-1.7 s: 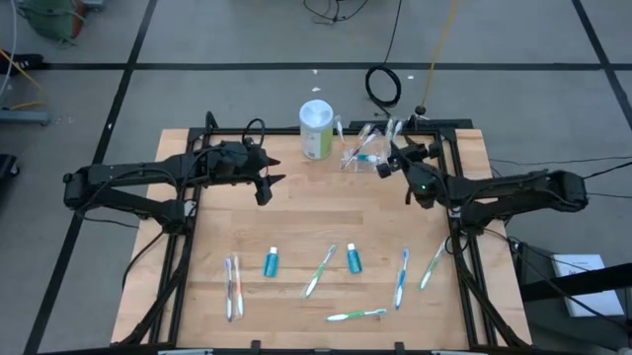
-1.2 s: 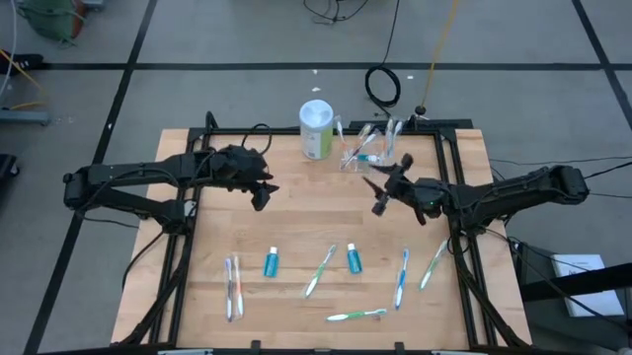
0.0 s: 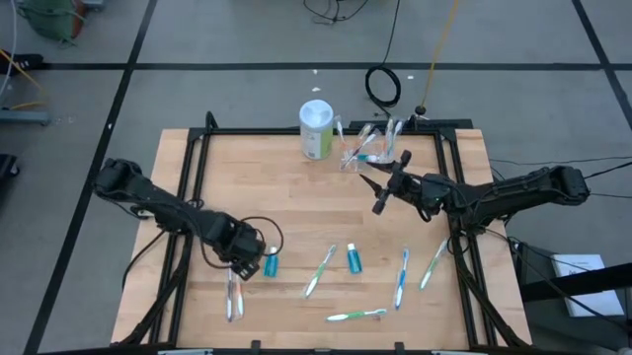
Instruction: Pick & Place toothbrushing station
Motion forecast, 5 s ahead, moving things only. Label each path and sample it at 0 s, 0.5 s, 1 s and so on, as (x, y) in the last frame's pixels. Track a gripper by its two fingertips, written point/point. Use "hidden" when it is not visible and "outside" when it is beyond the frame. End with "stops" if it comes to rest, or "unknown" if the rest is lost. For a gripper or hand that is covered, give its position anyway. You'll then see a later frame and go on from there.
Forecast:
orange and white toothbrush: (238, 285) (238, 285) (241, 282) (254, 257) (281, 209) (306, 186) (331, 163) (350, 144) (348, 145) stops
robot's left gripper: (229, 257)/(238, 266) (232, 262)/(243, 269) (233, 259)/(242, 264) (260, 241)/(260, 241) (296, 181)/(297, 182) (328, 148)/(329, 150) (353, 130)/(354, 132) (353, 137)/(354, 139) (349, 144)/(350, 147) (332, 142)/(339, 152) (323, 133)/(329, 143)
robot's right gripper: (361, 173)/(367, 163) (367, 152)/(375, 143) (368, 149)/(376, 140) (367, 150)/(375, 142) (366, 153)/(373, 144) (361, 158)/(368, 149) (361, 162)/(367, 154) (361, 175)/(367, 168) (358, 182)/(364, 174) (358, 191)/(362, 183) (349, 234)/(352, 228)

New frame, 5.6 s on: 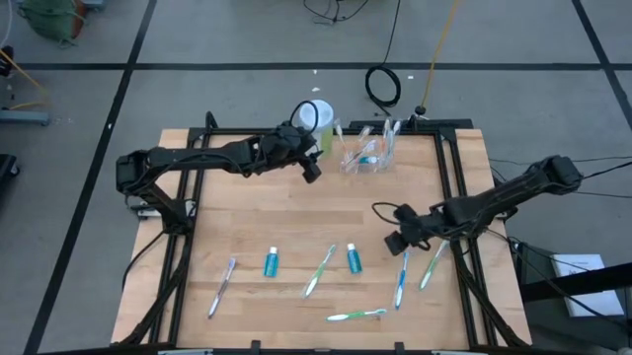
robot's left gripper: (316, 141)/(322, 150) (315, 142)/(321, 152) (314, 143)/(320, 153) (314, 143)/(320, 153) (314, 143)/(320, 153) (314, 143)/(320, 153) (314, 143)/(320, 153) (314, 143)/(320, 153) (298, 154)/(301, 165) (290, 150)/(294, 161) (267, 140)/(272, 151)
robot's right gripper: (388, 245)/(393, 243) (408, 268)/(415, 267) (406, 269)/(412, 268) (403, 265)/(410, 264) (407, 263)/(408, 263) (402, 263)/(403, 263) (403, 267)/(408, 265) (438, 271)/(446, 270) (441, 264)/(449, 264) (443, 263)/(449, 263) (432, 254)/(439, 254)

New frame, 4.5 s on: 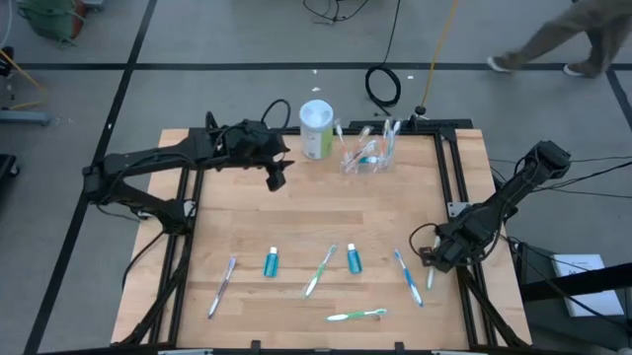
green and white toothbrush: (433, 262) (433, 261) (423, 262) (413, 239) (402, 179) (393, 130) (391, 129) (391, 137) (393, 143) stops
robot's left gripper: (290, 150)/(294, 161) (267, 140)/(272, 151) (269, 142)/(274, 152) (270, 141)/(275, 152) (270, 141)/(275, 152) (270, 140)/(274, 151) (269, 140)/(274, 151) (269, 140)/(274, 151) (269, 140)/(274, 151) (272, 147)/(277, 158) (274, 153)/(279, 164)
robot's right gripper: (443, 263)/(449, 263) (432, 254)/(439, 254) (428, 255)/(432, 254) (406, 231)/(406, 231) (395, 168)/(395, 168) (391, 134)/(391, 134) (392, 127)/(392, 127) (389, 137)/(389, 137) (388, 156)/(388, 156) (384, 164)/(390, 160) (369, 215)/(372, 207)

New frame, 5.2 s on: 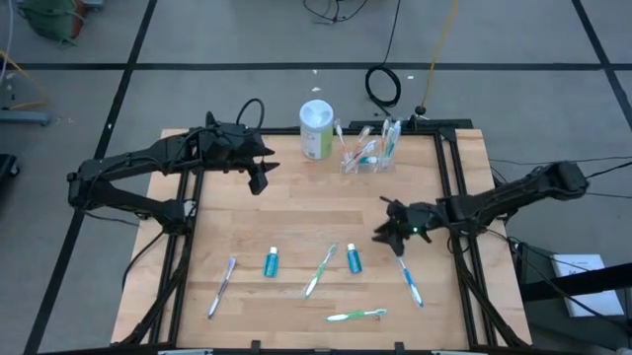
blue and white toothbrush: (409, 278) (409, 278) (409, 278) (408, 276) (394, 260) (360, 224) (363, 215) (366, 206) (368, 197) (366, 199) (364, 200)
robot's left gripper: (274, 153)/(279, 163) (278, 146)/(283, 157) (280, 144)/(285, 154) (280, 144)/(285, 155) (272, 146)/(277, 156) (254, 141)/(259, 153) (305, 179)/(306, 190) (350, 195)/(349, 206) (360, 193)/(360, 204) (360, 187)/(361, 198) (361, 186)/(362, 197)
robot's right gripper: (372, 238)/(374, 231) (399, 255)/(402, 251) (405, 261)/(408, 255) (396, 264)/(398, 257) (391, 257)/(391, 256) (360, 216)/(360, 216) (360, 192)/(360, 192) stops

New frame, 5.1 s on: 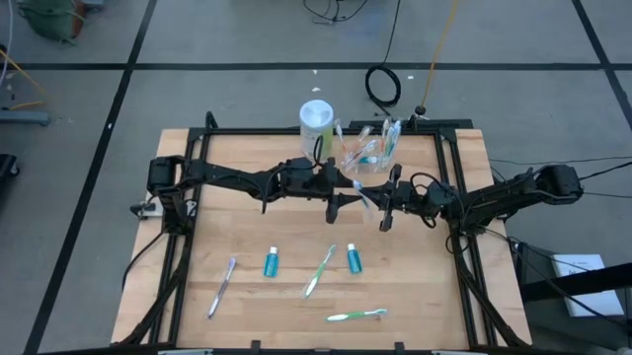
blue and white toothbrush: (363, 200) (359, 185) (354, 171) (349, 155) (346, 149) (348, 154) stops
robot's left gripper: (361, 186)/(362, 197) (361, 191)/(361, 193) (354, 173)/(354, 174) (339, 139)/(339, 139) (341, 145)/(342, 146) (338, 149)/(340, 152) (339, 149)/(343, 156) (336, 153)/(340, 160) (309, 157)/(312, 164) (285, 173)/(288, 180) (285, 186)/(288, 193)
robot's right gripper: (360, 188)/(360, 188) (360, 190)/(360, 189) (361, 192)/(364, 184) (362, 193)/(365, 185) (362, 193)/(365, 185) (362, 193)/(365, 185) (362, 193)/(365, 185) (362, 193)/(365, 185) (362, 193)/(365, 185) (362, 193)/(365, 185) (345, 204)/(347, 196)

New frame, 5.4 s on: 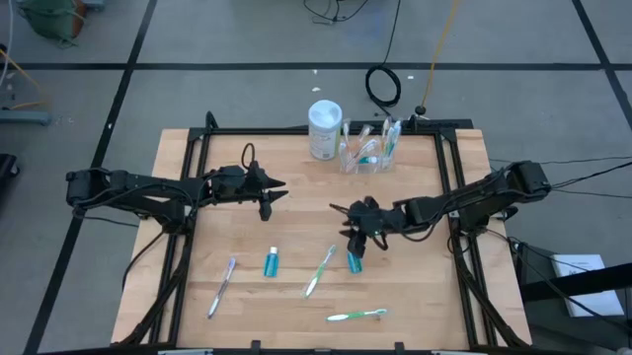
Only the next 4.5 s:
small blue mouthwash bottle: (354, 259) (354, 259) (355, 259) (358, 258) (358, 247) (351, 198) (360, 166) (368, 157) (369, 149) (372, 145)
robot's right gripper: (340, 230)/(343, 223) (353, 247)/(357, 243) (350, 249)/(355, 245) (346, 252)/(351, 247) (344, 250)/(347, 246) (344, 188)/(348, 183) (354, 159)/(359, 155) (361, 151)/(367, 147) (363, 144)/(368, 141) (365, 136)/(370, 134)

